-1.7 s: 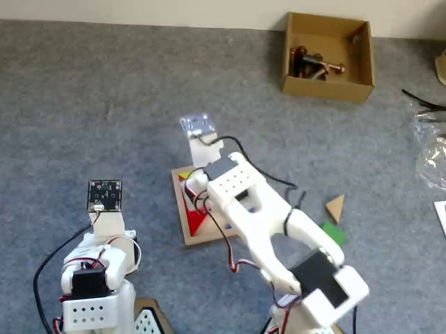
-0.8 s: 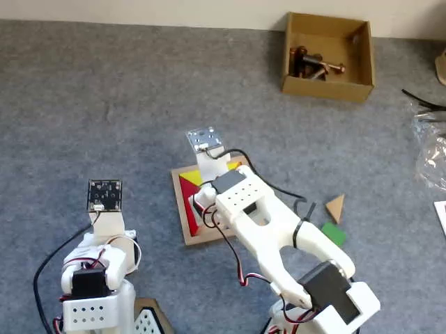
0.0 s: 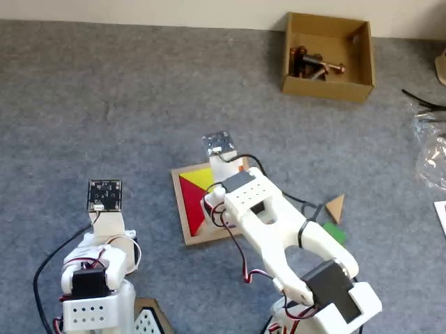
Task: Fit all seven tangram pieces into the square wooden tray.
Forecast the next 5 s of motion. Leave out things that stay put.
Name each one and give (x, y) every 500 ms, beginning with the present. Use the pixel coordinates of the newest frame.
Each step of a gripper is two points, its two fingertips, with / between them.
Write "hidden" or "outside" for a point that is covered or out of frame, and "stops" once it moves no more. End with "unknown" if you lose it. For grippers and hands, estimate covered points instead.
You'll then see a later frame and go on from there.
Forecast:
right gripper: (229, 211)/(239, 208) (228, 208)/(238, 205) (235, 200)/(245, 198) (237, 197)/(246, 195) (245, 191)/(255, 190) (268, 187)/(278, 186) (321, 205)/(331, 203) (351, 228)/(361, 227) (366, 230)/(377, 230) (357, 217)/(369, 217) (334, 207)/(347, 207)

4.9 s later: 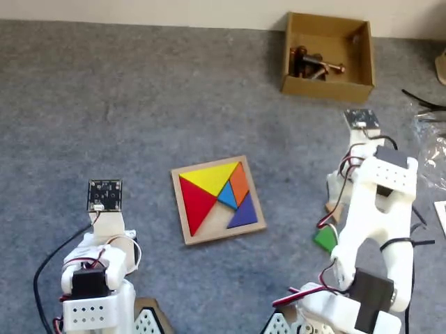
right gripper: (339, 205)/(351, 205) (324, 223)/(339, 222) (320, 239)/(339, 237) (317, 238)/(341, 239) (315, 235)/(341, 239) (312, 234)/(342, 240) (311, 235)/(343, 241) (311, 233)/(342, 239) (310, 230)/(341, 237) (311, 228)/(341, 235) (315, 232)/(344, 235)

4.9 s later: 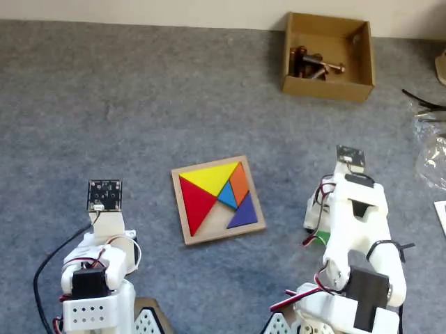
green square piece: (329, 235) (329, 235) (333, 233) (334, 233) (324, 231) (296, 214) (279, 203) hidden hidden hidden hidden
right gripper: (315, 230)/(344, 236) (316, 237)/(344, 231) (321, 239)/(345, 225) (323, 239)/(346, 226) (312, 237)/(336, 224) (285, 220)/(308, 207) (255, 210)/(276, 195) (228, 208)/(247, 191) (215, 216)/(232, 198) (217, 223)/(233, 204) (215, 220)/(232, 201)

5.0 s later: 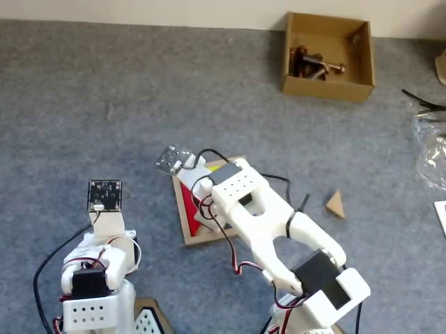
right gripper: (215, 220)/(232, 201) (216, 222)/(232, 202) (215, 223)/(230, 202) (213, 225)/(228, 205) (216, 223)/(233, 202) (215, 221)/(234, 200) (237, 212)/(258, 194) (259, 202)/(282, 188) (282, 193)/(307, 182) (297, 191)/(325, 186) (293, 201)/(321, 198)

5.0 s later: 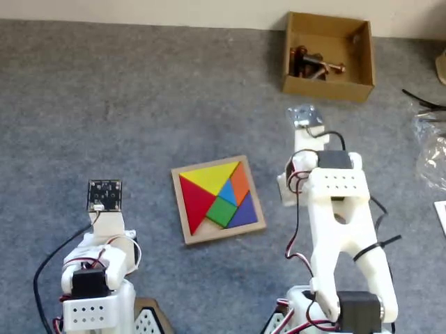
small tan triangle piece: (336, 205) (336, 205) (336, 205) hidden hidden hidden hidden hidden hidden hidden (332, 196)
right gripper: (293, 201)/(321, 198) (295, 201)/(323, 198) (297, 201)/(325, 198) (301, 201)/(329, 199) (306, 201)/(334, 201) (311, 202)/(339, 203) (315, 202)/(342, 205) (319, 202)/(345, 206) (321, 203)/(344, 207) (322, 204)/(341, 207) (325, 193)/(341, 195)

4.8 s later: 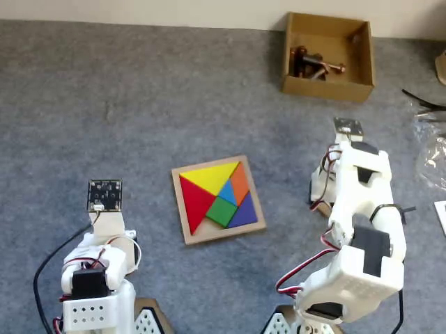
small tan triangle piece: (330, 208) (318, 200) (295, 207) (265, 217) (240, 225) hidden hidden hidden hidden (246, 221) (242, 219)
right gripper: (322, 205)/(339, 207) (310, 198)/(326, 197) (286, 208)/(301, 200) (256, 219)/(270, 209) (237, 228)/(247, 216) (256, 229)/(261, 214) (276, 229)/(275, 213) (278, 226)/(279, 210) (258, 221)/(268, 211) (238, 219)/(254, 217) (235, 214)/(251, 217)

